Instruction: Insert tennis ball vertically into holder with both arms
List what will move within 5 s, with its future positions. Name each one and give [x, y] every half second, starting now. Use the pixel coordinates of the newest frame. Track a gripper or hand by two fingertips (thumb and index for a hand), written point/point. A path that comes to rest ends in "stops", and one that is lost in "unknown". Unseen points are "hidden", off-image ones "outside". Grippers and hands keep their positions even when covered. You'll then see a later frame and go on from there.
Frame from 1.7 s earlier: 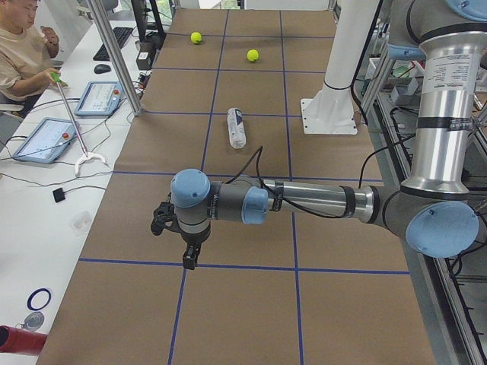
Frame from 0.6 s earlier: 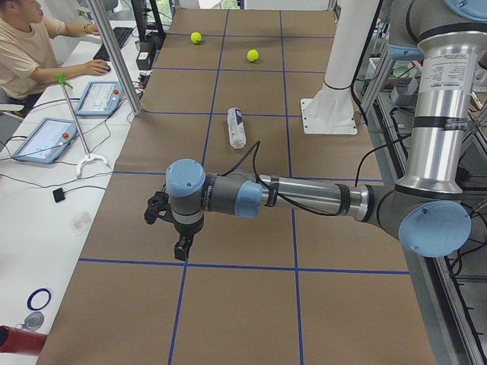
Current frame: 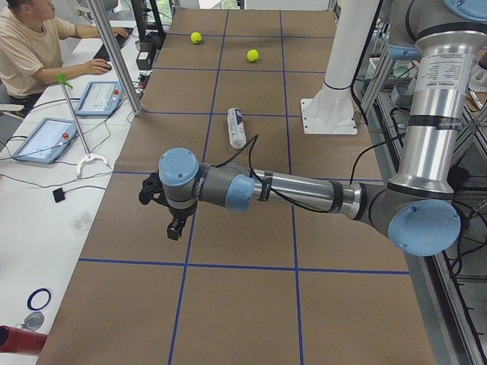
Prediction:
robot's left gripper: [177, 232]/[190, 207] [154, 168]/[174, 152] [170, 110]/[190, 102] [196, 98]/[215, 93] [213, 98]/[232, 96] [225, 104]/[243, 105] [225, 106]/[243, 106] [223, 108]/[240, 108] [223, 112]/[240, 111] [224, 115]/[240, 115] [226, 118]/[242, 117]

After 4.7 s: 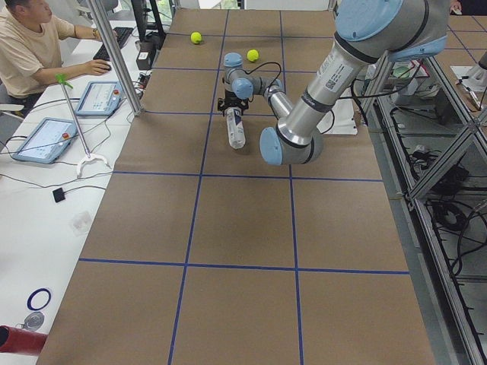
clear tennis ball can: [235, 128] [236, 128] [236, 128] [237, 128] [236, 126] [231, 113] [224, 95] [221, 88] [220, 86] [221, 86] [225, 89]
hand on the right: [111, 37]/[117, 35] [113, 36]/[120, 35] [115, 36]/[123, 35] [117, 35]/[125, 35] [117, 35]/[125, 34] [117, 35]/[125, 34] [117, 35]/[124, 34] [93, 29]/[97, 26] [60, 19]/[59, 13] [40, 14]/[36, 6] [40, 13]/[35, 6]
robot's left gripper: [225, 116]/[241, 116] [226, 118]/[243, 117] [228, 119]/[244, 118] [227, 120]/[243, 119] [227, 118]/[241, 117] [223, 102]/[236, 101] [212, 77]/[226, 77] [209, 65]/[223, 64] [206, 58]/[220, 56] [212, 63]/[226, 60] [217, 70]/[231, 66]

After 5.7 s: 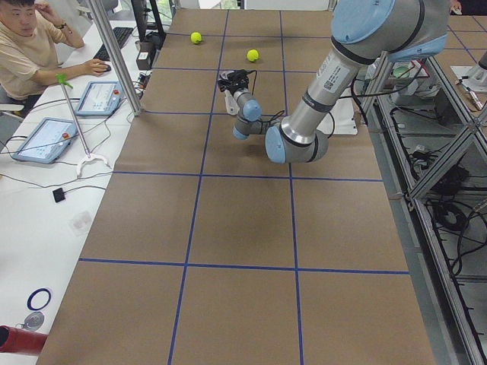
hand on the right: [40, 13]/[35, 6] [40, 13]/[36, 6] [41, 12]/[37, 5] [42, 12]/[37, 6] [43, 12]/[38, 6] [43, 12]/[39, 6] [42, 13]/[39, 6] [40, 15]/[36, 7] [35, 19]/[30, 11] [32, 19]/[27, 12] [30, 20]/[24, 13]
robot's right gripper: [240, 5]/outside [240, 5]/outside [240, 5]/outside [240, 5]/outside [240, 5]/outside [240, 5]/outside [237, 10]/[238, 4] [238, 26]/[241, 20] [247, 43]/[249, 36] [251, 51]/[253, 44] [252, 57]/[254, 50]

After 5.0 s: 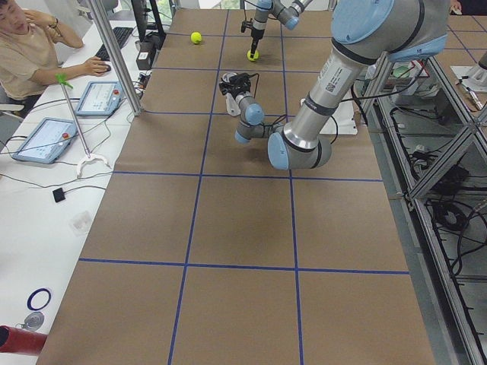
yellow tennis ball: [253, 56] [248, 52] [243, 48] [237, 48] [230, 51] [225, 58] [227, 63] [229, 68] [230, 72] [230, 76] [231, 77]
hand on the left: [101, 74]/[108, 68] [98, 69]/[103, 63] [95, 64]/[98, 58] [75, 49]/[80, 45] [50, 30]/[57, 29] [33, 59]/[40, 59] outside outside outside outside outside
hand on the right: [30, 20]/[24, 13] outside outside outside [52, 32]/[59, 32] [43, 46]/[46, 51] outside outside outside outside outside
robot's right gripper: [252, 57]/[254, 50] [252, 58]/[253, 52] [243, 51]/[246, 47] [233, 49]/[237, 45] [226, 55]/[232, 51] [219, 64]/[226, 59] [221, 70]/[228, 64] [225, 73]/[231, 67] [227, 69]/[236, 60] [225, 65]/[234, 57] [223, 62]/[232, 54]

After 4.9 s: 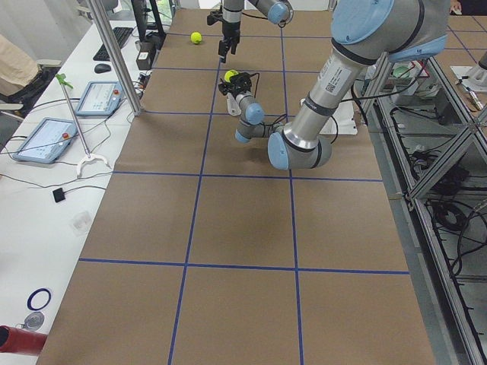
yellow tennis ball: [231, 77] [231, 77] [232, 77] [232, 77] [232, 81] [233, 91] [234, 102] [235, 106] stops
robot's right gripper: [224, 63]/[233, 55] [221, 58]/[230, 50] [221, 56]/[229, 48] [221, 56]/[229, 48] [226, 60]/[232, 53] [234, 65]/[234, 64] [234, 73]/[234, 73] [232, 65]/[233, 64] [219, 48]/[225, 43] [213, 34]/[217, 27] [208, 25]/[208, 17]

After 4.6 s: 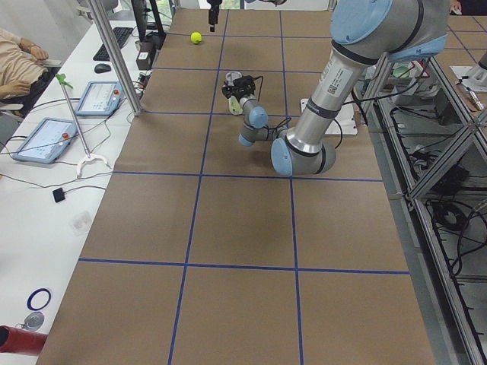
yellow tennis ball: [196, 37] [196, 37] [196, 37] [196, 37] [196, 37] [196, 37] [196, 37] [195, 37] [193, 37] [194, 38] [209, 42]
hand on the left: [25, 84]/[31, 87] [30, 85]/[36, 88] [33, 87]/[39, 90] [31, 93]/[37, 97] [29, 100]/[35, 104] outside outside outside outside outside outside
hand on the right: [39, 58]/[46, 59] [45, 64]/[52, 65] [49, 68]/[57, 70] [51, 70]/[58, 72] stops
robot's right gripper: [213, 32]/[216, 24] [206, 26]/[206, 17] [199, 30]/[198, 22] [201, 31]/[200, 24] [200, 35]/[199, 27] [199, 38]/[197, 29] [200, 41]/[198, 33] [196, 40]/[196, 33] [190, 39]/[192, 34] [193, 39]/[198, 38] [209, 39]/[215, 41]

